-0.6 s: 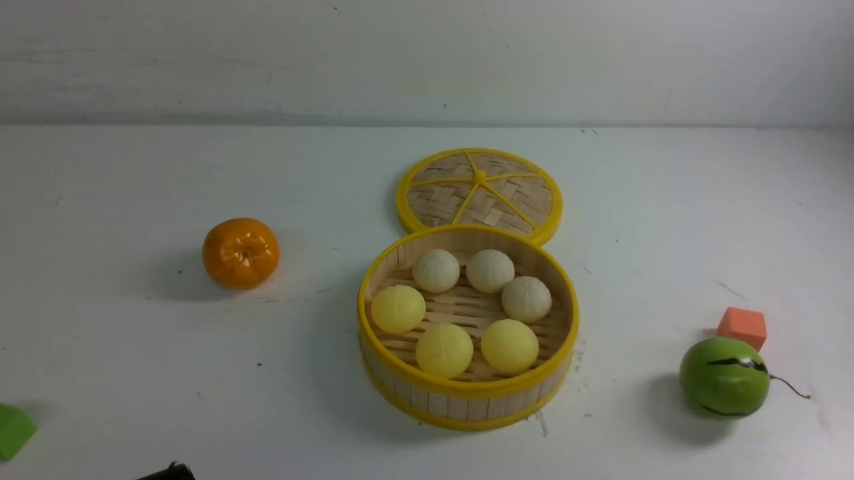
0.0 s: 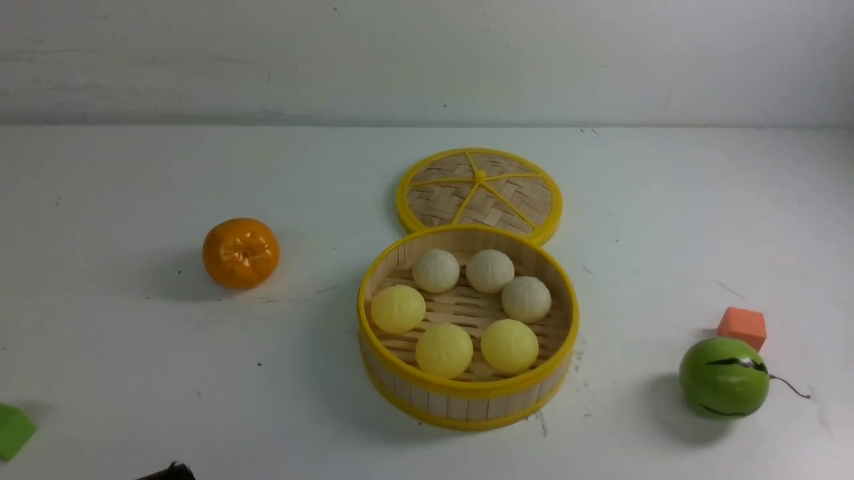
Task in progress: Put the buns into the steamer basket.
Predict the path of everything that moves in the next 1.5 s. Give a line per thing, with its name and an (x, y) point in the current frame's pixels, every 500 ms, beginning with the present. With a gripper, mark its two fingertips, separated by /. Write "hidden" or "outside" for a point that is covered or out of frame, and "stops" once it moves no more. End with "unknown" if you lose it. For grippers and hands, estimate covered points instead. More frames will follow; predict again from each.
robot's left gripper: outside (66, 407)/(90, 414) outside outside

